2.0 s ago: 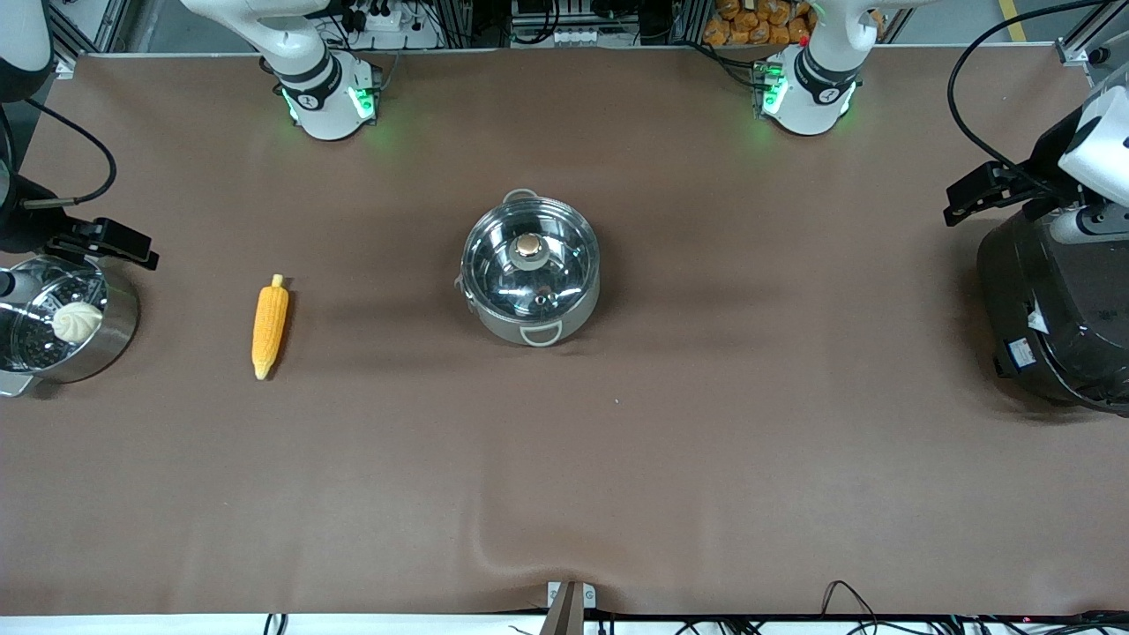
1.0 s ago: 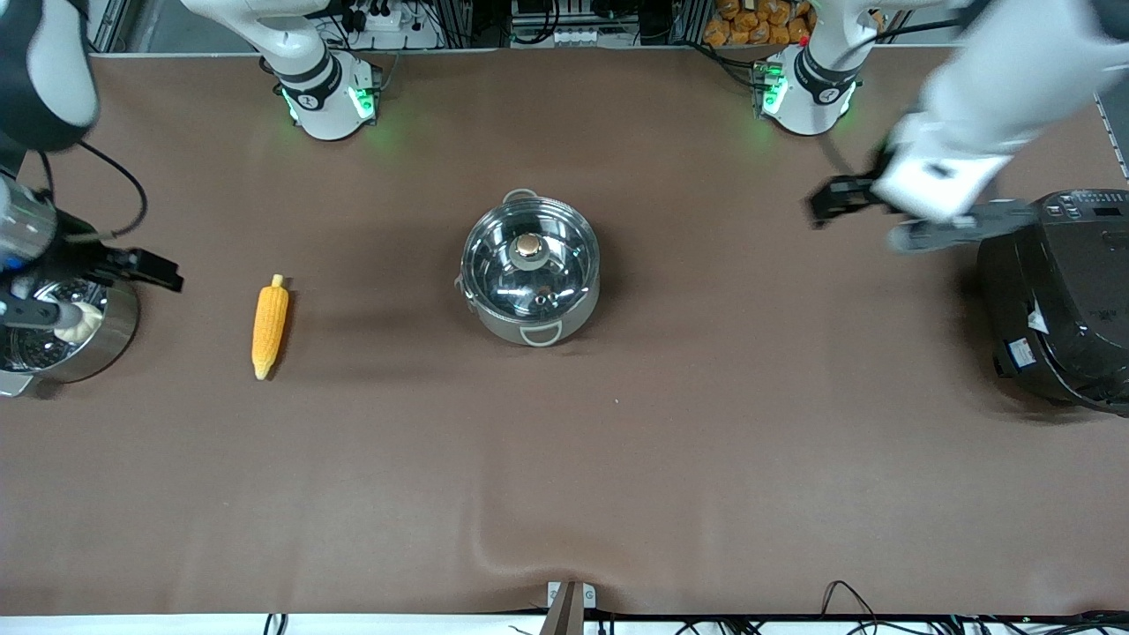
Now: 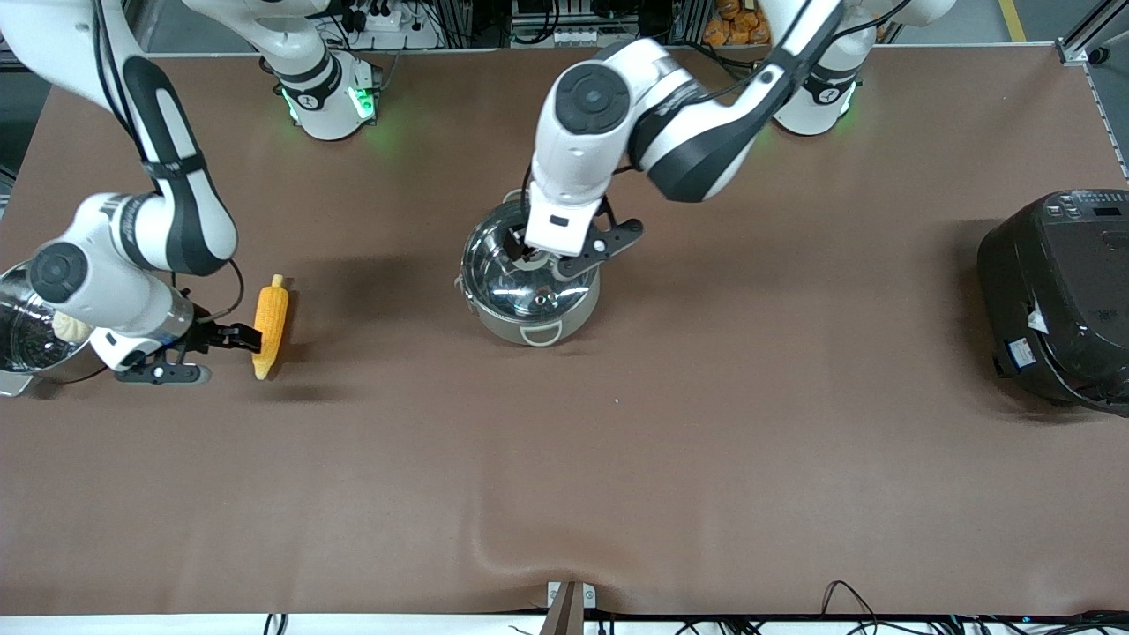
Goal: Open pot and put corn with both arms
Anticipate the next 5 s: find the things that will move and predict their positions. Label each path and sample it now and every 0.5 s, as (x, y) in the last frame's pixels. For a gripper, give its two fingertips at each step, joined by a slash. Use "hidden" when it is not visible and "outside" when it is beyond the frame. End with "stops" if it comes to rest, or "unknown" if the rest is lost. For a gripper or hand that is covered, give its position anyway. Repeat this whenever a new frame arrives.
yellow corn cob: (270, 326) (270, 326) (270, 326) (270, 326) (266, 324) (265, 319) (263, 318) (331, 296) (410, 261) (458, 256) (502, 254)
glass pot lid with knob: (529, 256) (529, 256) (529, 256) (529, 256) (535, 256) (598, 260) (749, 284) (836, 321) (838, 326) (834, 320) (830, 312)
robot's left gripper: (524, 256)/(573, 229) (506, 251)/(549, 223) (514, 261)/(554, 234) (515, 255)/(542, 237) (516, 256)/(538, 241) (580, 250)/(606, 234) (737, 274)/(768, 263) (832, 319)/(862, 311) (835, 322)/(861, 316) (835, 314)/(858, 309) (828, 306)/(850, 300)
robot's right gripper: (208, 349)/(256, 348) (233, 351)/(278, 347) (243, 351)/(286, 344) (247, 342)/(288, 334) (259, 334)/(284, 330) (274, 330)/(287, 328) (270, 328)/(285, 327) (335, 306)/(353, 307) (412, 273)/(431, 276) (470, 262)/(490, 267) (498, 270)/(517, 276)

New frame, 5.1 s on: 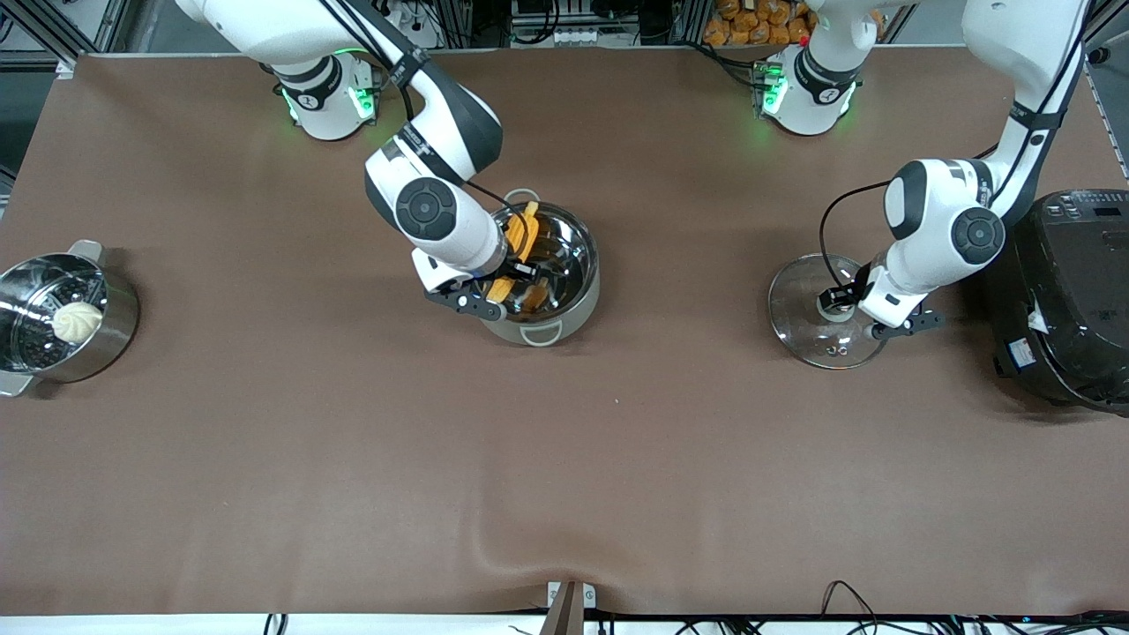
yellow corn cob: (513, 254) (522, 264) (531, 274) stops
robot's left gripper: (827, 307)/(853, 301) (872, 340)/(918, 327) (934, 348)/(987, 333) (951, 312)/(1015, 300) (929, 288)/(997, 282) (959, 271)/(1030, 266) (970, 241)/(1044, 238) (971, 241)/(1044, 238) (953, 229)/(1026, 228) (962, 224)/(1038, 222) (965, 222)/(1041, 221)
robot's right gripper: (503, 269)/(523, 275) (512, 269)/(533, 276) (514, 266)/(543, 276) (503, 269)/(547, 284) (410, 277)/(459, 296) (244, 282)/(301, 296) (134, 280)/(196, 287) (95, 278)/(161, 280) (80, 277)/(146, 280) (91, 267)/(155, 269) (103, 264)/(165, 267)

